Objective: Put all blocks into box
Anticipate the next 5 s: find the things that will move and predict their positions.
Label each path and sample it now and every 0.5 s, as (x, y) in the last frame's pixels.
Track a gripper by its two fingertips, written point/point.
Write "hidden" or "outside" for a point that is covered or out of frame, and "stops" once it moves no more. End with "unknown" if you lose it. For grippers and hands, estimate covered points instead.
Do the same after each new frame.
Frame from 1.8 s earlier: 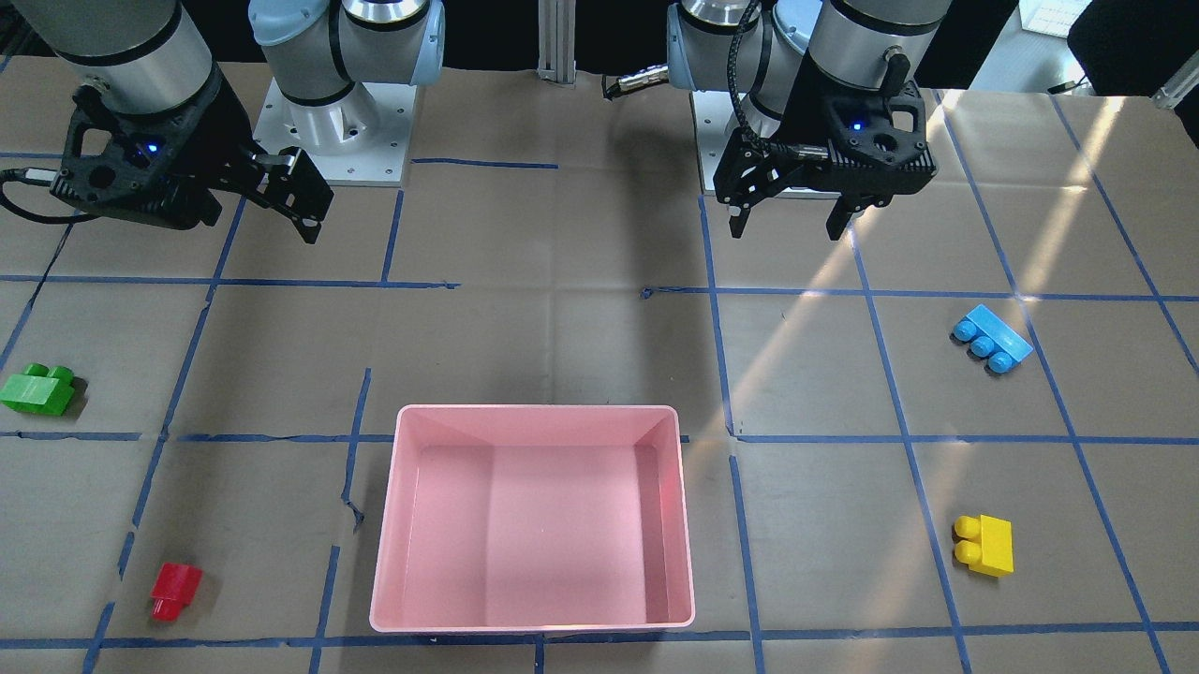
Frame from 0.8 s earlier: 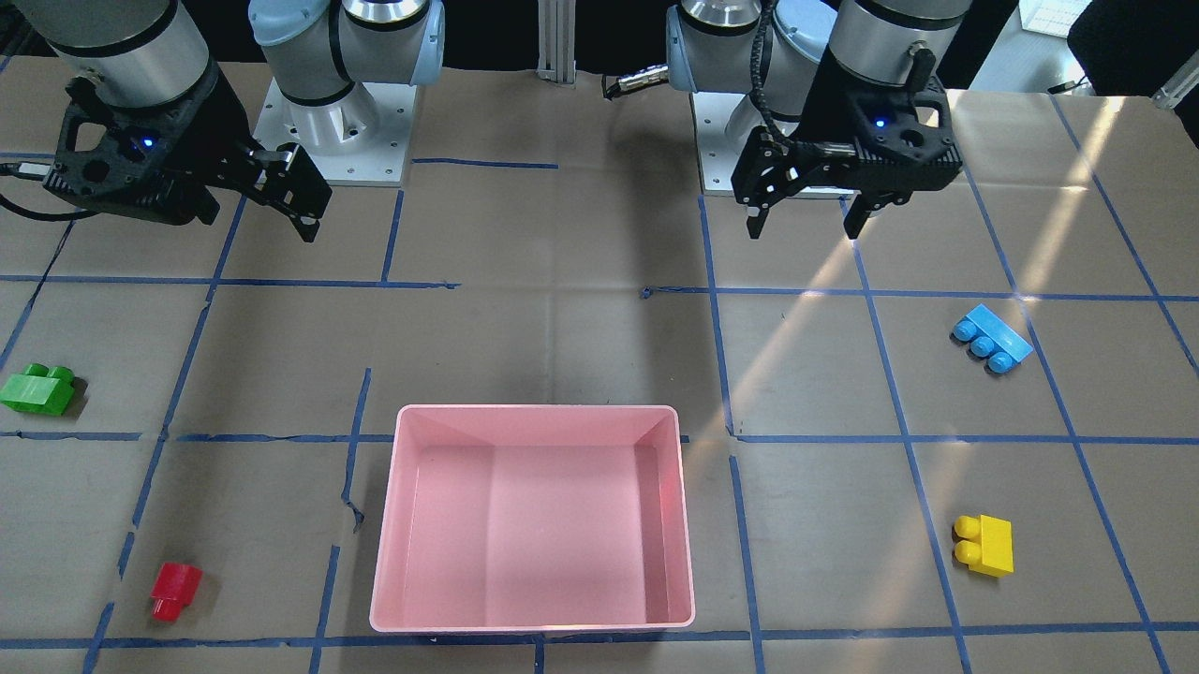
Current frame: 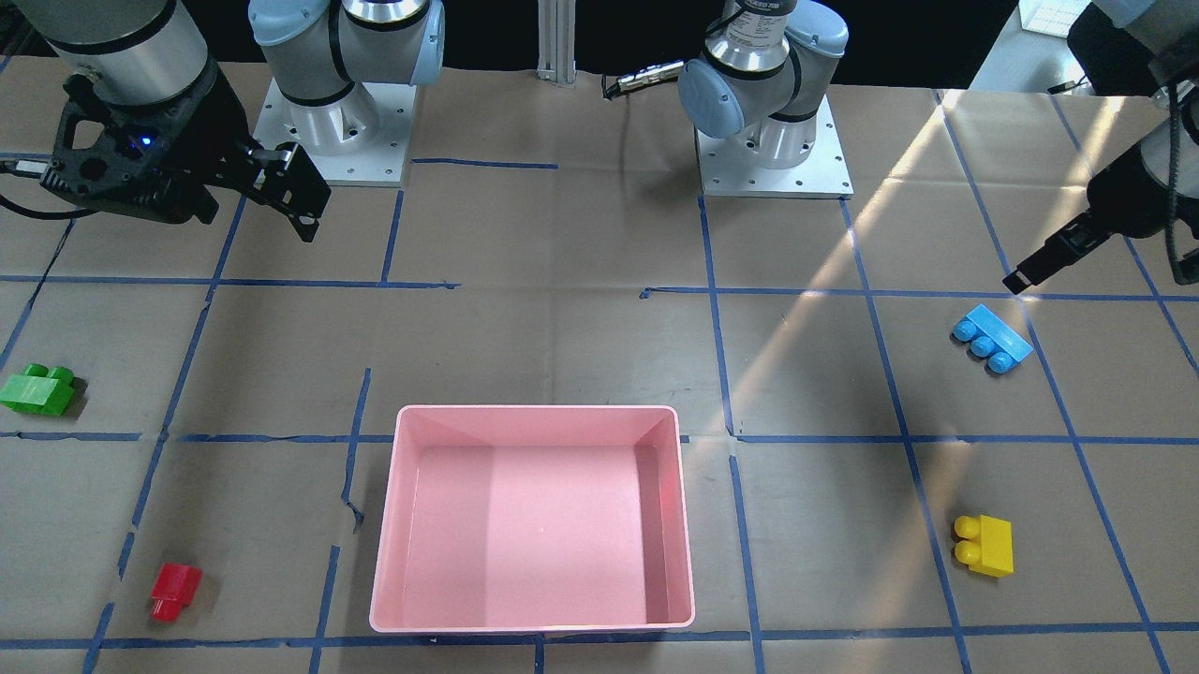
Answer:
blue block: (991, 339) (991, 339) (991, 339) (991, 339) (991, 339) (989, 354) (987, 370) (938, 409) (794, 494) (609, 511) (595, 504)
robot's left gripper: (1051, 259)/(1004, 290) (1064, 287)/(1032, 324) (1036, 319)/(1003, 353) (1012, 324)/(979, 356) (1002, 330)/(975, 356) (1007, 335)/(985, 355) (1013, 365)/(983, 382) (908, 438)/(860, 441) (737, 505)/(682, 492) (641, 503)/(590, 484) (691, 502)/(613, 478)
robot's right gripper: (307, 230)/(214, 213) (297, 234)/(202, 219) (182, 253)/(81, 243) (7, 246)/outside outside outside (51, 397)/outside (56, 396)/outside (58, 395)/outside (60, 393)/outside (54, 394)/(6, 385)

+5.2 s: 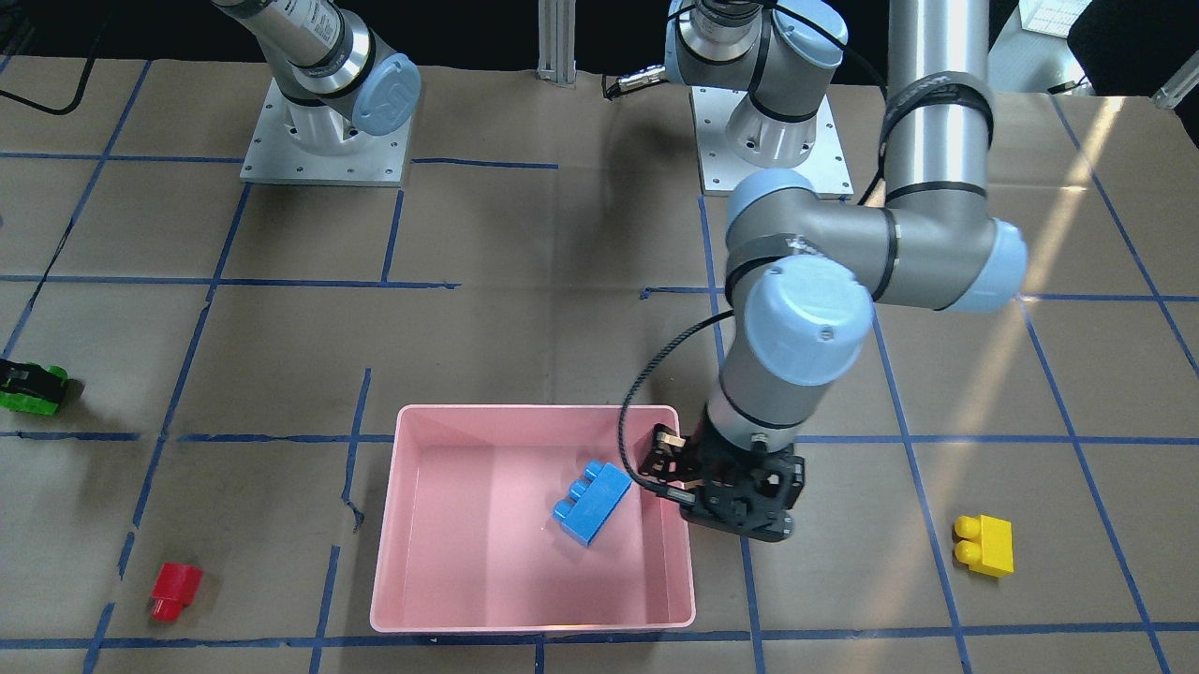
green block: (32, 389) (47, 386) (61, 382) (114, 387) (241, 407) (369, 427) (452, 444) (449, 458) (445, 471) stops
yellow block: (984, 545) (984, 545) (984, 545) (985, 545) (991, 544) (997, 543) (957, 542) (826, 538) (696, 535) (648, 537) (643, 543)
robot's left gripper: (751, 509)/(670, 490) (947, 502)/(871, 503) (1038, 508)/(963, 488) (1034, 543)/(961, 515) (1001, 554)/(939, 529) (1002, 554)/(956, 536) (1008, 551)/(960, 533) (901, 576)/(851, 547) (693, 556)/(652, 518) (626, 533)/(591, 494) (679, 523)/(620, 469)
robot's right gripper: (48, 394)/(1, 385) (2, 369)/outside (22, 363)/outside (244, 393)/(182, 382) (421, 428)/(366, 416) (470, 440)/(417, 430) (486, 440)/(417, 429) (431, 453)/(346, 439) (282, 497)/(193, 491) (194, 561)/(110, 555) (213, 583)/(137, 577)

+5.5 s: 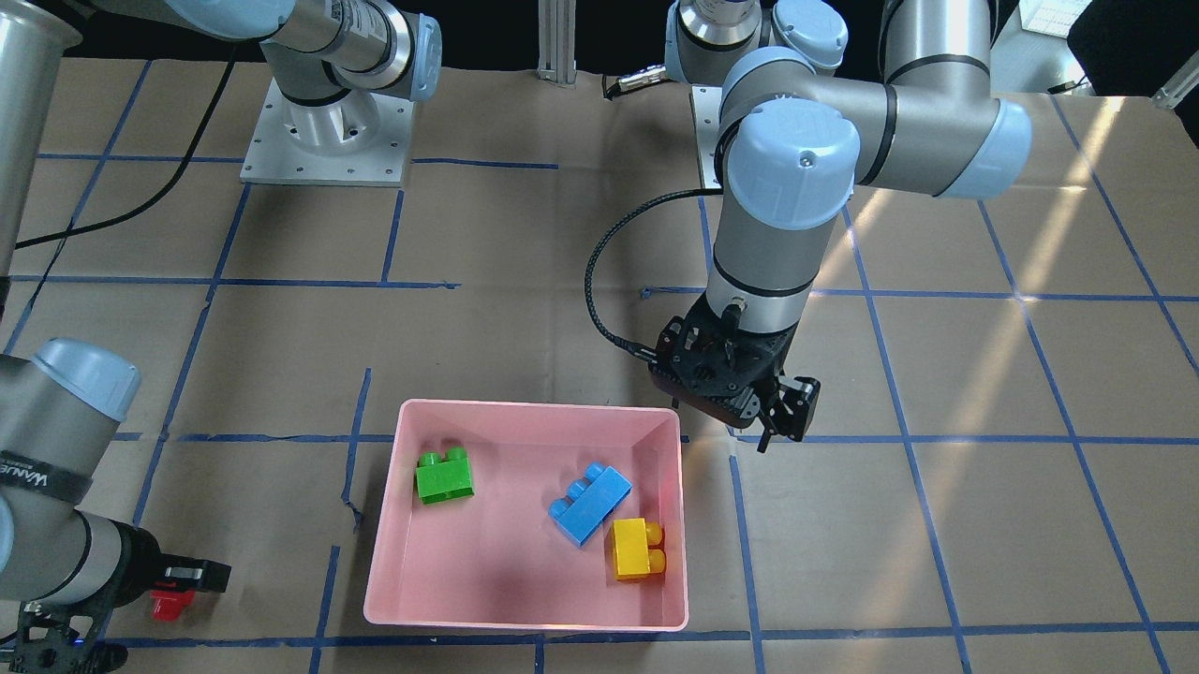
red block: (174, 590) (227, 569) (279, 547) (332, 526) (415, 524) (476, 532) stops
robot's left gripper: (755, 447)/(678, 406) (816, 337)/(728, 311) (856, 272)/(766, 258) (855, 247)/(766, 241) (854, 208)/(765, 203) (865, 210)/(774, 205) (884, 257)/(788, 253) stops
robot's right gripper: (215, 582)/(152, 576) (190, 580)/(161, 577) (169, 553)/(136, 549) (346, 510)/(314, 505) (476, 492)/(447, 487) (490, 511)/(446, 503) (444, 492)/(362, 475) (340, 384)/(248, 370) (335, 270)/(242, 259) (340, 251)/(247, 240) (339, 251)/(246, 240)

